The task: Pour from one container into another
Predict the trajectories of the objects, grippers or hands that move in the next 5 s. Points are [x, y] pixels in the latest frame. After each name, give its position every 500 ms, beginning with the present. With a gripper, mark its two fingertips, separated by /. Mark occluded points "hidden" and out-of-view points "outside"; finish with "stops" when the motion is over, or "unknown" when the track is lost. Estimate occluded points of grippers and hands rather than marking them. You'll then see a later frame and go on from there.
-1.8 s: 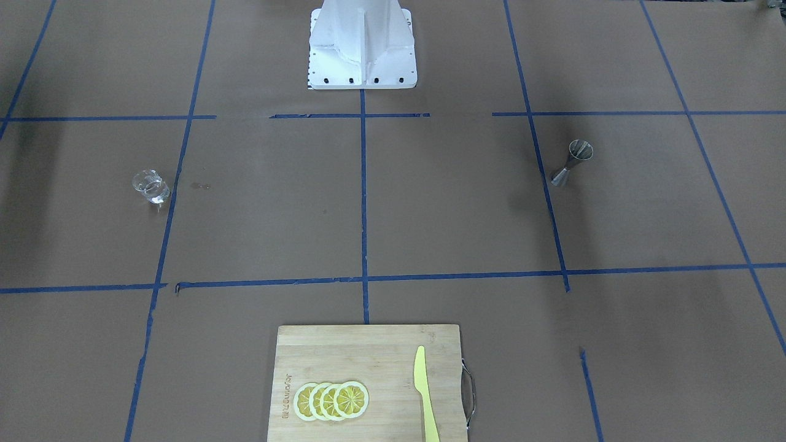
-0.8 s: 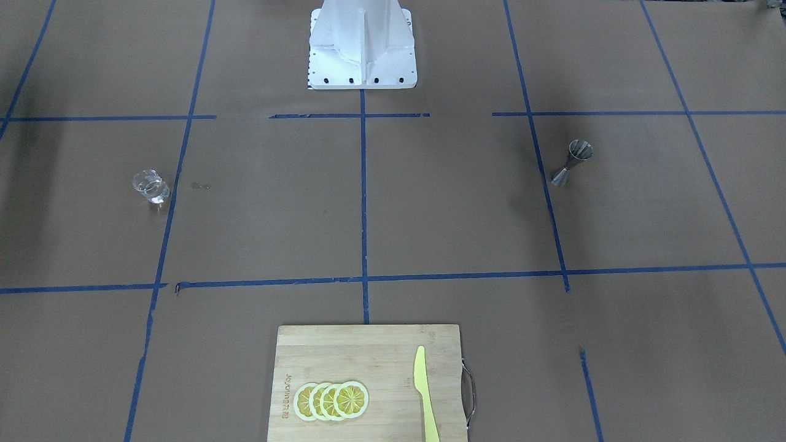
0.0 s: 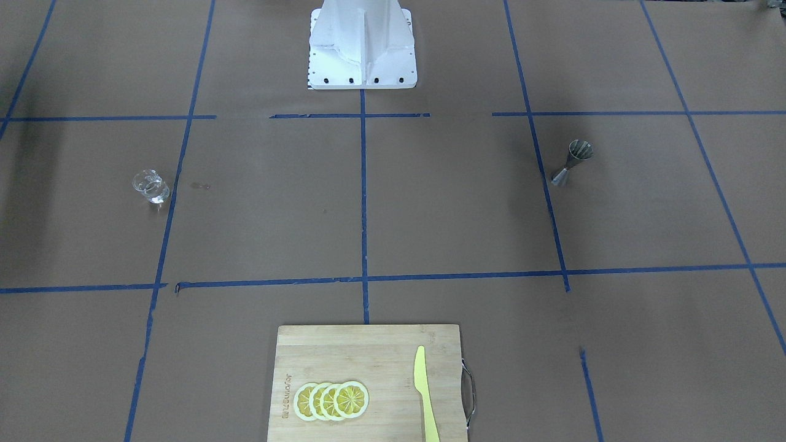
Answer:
robot's left gripper: outside outside [729, 193]/[677, 181] [647, 192]/[596, 182] [632, 177]/[586, 175] [615, 158]/[571, 155] [612, 146]/[568, 144] [603, 144]/[560, 142] [599, 145]/[558, 144] [597, 149]/[556, 148] [592, 159]/[554, 158]

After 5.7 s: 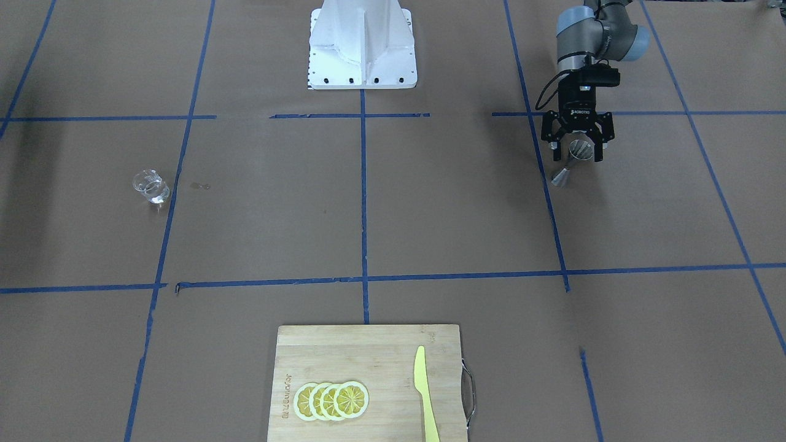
robot's left gripper: [597, 162]/[559, 161] [588, 164]/[550, 162] [589, 167]/[552, 166] [586, 168]/[553, 167] [585, 167]/[551, 167] [581, 168]/[548, 167] [580, 168]/[550, 167] [577, 170]/[555, 169] stops

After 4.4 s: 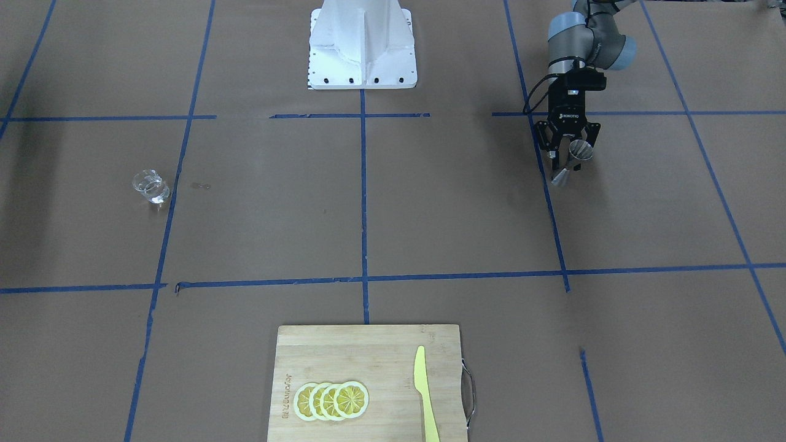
steel double-cone jigger: [571, 162] [572, 162] [573, 162] [574, 163] [577, 161] [558, 152] [536, 141] [513, 130] [489, 125] [464, 122] [441, 120]
robot's left gripper: [577, 171]/[557, 170] [575, 171]/[560, 171] [573, 172]/[564, 171] [574, 171]/[565, 171] [575, 170]/[566, 169] [577, 160]/[568, 159] [559, 152]/[549, 150] [515, 140]/[505, 137] [480, 130]/[470, 126] [455, 131]/[446, 127] [423, 132]/[414, 128]
robot's right gripper: outside outside outside outside outside outside outside outside outside outside [25, 180]/outside

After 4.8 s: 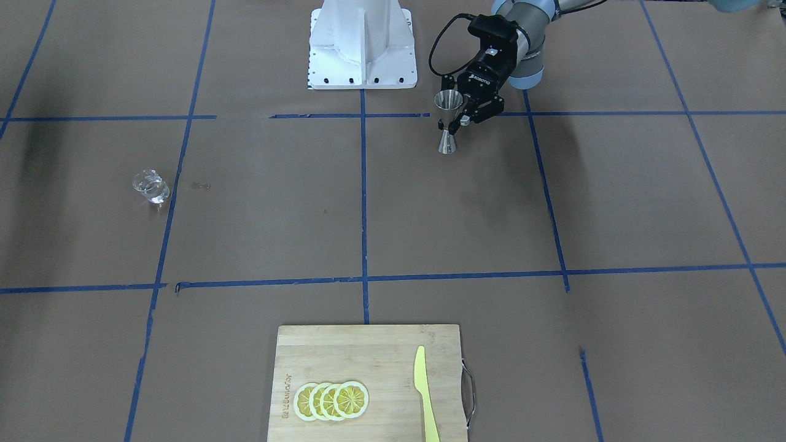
steel double-cone jigger: [447, 120] [426, 120] [411, 124] [406, 132] [406, 137] [404, 138] stops
robot's left gripper: [430, 133]/[421, 128] [418, 131]/[409, 127] [414, 136]/[406, 131] [410, 145]/[402, 141] [410, 150]/[402, 145] [409, 150]/[400, 146] stops
robot's right gripper: outside [104, 172]/[56, 184] [163, 164]/[117, 171] [178, 159]/[131, 162] [167, 169]/[121, 169] [168, 175]/[123, 174] [179, 184]/[135, 183] [179, 187]/[138, 186] stops

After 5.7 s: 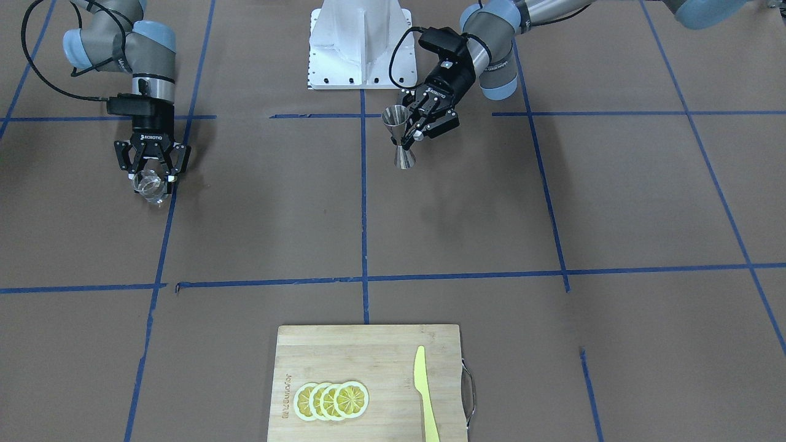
steel double-cone jigger: [399, 135] [400, 135] [400, 135] [396, 134] [388, 135] [380, 137] [372, 140] [363, 142] [358, 142] stops
small clear glass cup: [151, 187] [156, 187] [165, 184] [184, 173] [223, 153] [252, 134] [274, 119] [291, 107] [301, 103] [308, 103] [314, 106]
robot's left gripper: [403, 147]/[395, 143] [404, 147]/[396, 142] [404, 146]/[396, 142] [402, 146]/[394, 142] [393, 147]/[385, 142] [384, 148]/[377, 144] [374, 152]/[367, 147] [368, 154]/[361, 148] [358, 154]/[351, 147] stops
robot's right gripper: [170, 194]/[138, 193] [165, 196]/[142, 195] [183, 192]/[158, 192] [217, 180]/[192, 182] [244, 162]/[217, 166] [271, 141]/[244, 146] [297, 125]/[271, 131] [312, 115]/[284, 121] [324, 109]/[296, 114] [324, 115]/[295, 118] [332, 115]/[303, 116]

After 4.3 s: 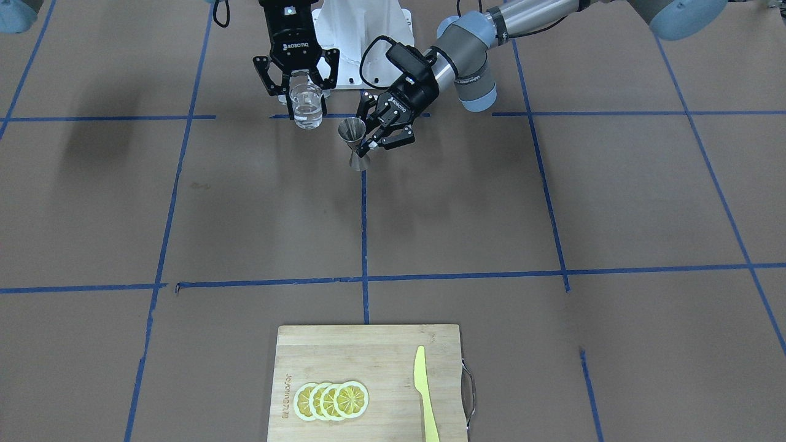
small clear glass cup: [306, 102] [312, 104] [317, 107] stops

